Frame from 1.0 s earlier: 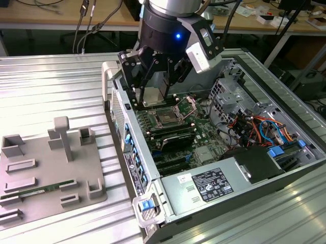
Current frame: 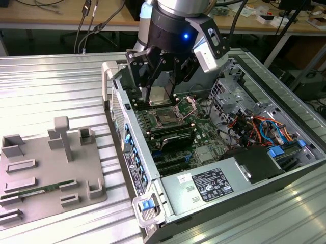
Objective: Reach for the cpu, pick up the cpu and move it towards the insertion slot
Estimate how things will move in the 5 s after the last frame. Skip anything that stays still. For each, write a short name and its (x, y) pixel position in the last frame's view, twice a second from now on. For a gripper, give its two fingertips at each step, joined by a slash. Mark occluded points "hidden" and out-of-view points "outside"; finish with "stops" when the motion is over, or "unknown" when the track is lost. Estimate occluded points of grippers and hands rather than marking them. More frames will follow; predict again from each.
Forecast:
square silver CPU: (159, 96) (163, 95) (166, 95) (170, 95) (175, 94) (180, 93) (182, 93) (183, 92) (184, 92) (183, 90) (182, 88)
gripper: (166, 100)/(147, 103) (168, 99)/(149, 103) (170, 99)/(151, 102) (176, 98)/(157, 101) (181, 98)/(163, 100) (186, 97)/(168, 100) (189, 96)/(172, 99) (189, 96)/(172, 99) (189, 96)/(172, 99) (188, 95)/(171, 97) (187, 93)/(170, 95)

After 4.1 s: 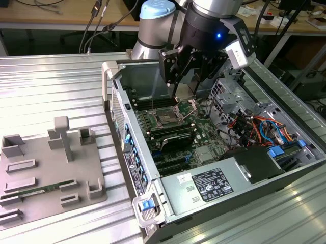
square silver CPU: (184, 92) (183, 90) (182, 88) (180, 86) (180, 84) (182, 83) (182, 80) (181, 77) (181, 74) (181, 71) (182, 70)
gripper: (189, 96)/(171, 98) (188, 94)/(171, 97) (187, 92)/(170, 95) (186, 91)/(169, 93) (186, 88)/(169, 90) (187, 87)/(171, 89) (188, 85)/(172, 87) (186, 81)/(169, 83) (185, 77)/(169, 79) (187, 75)/(171, 77) (188, 73)/(172, 75)

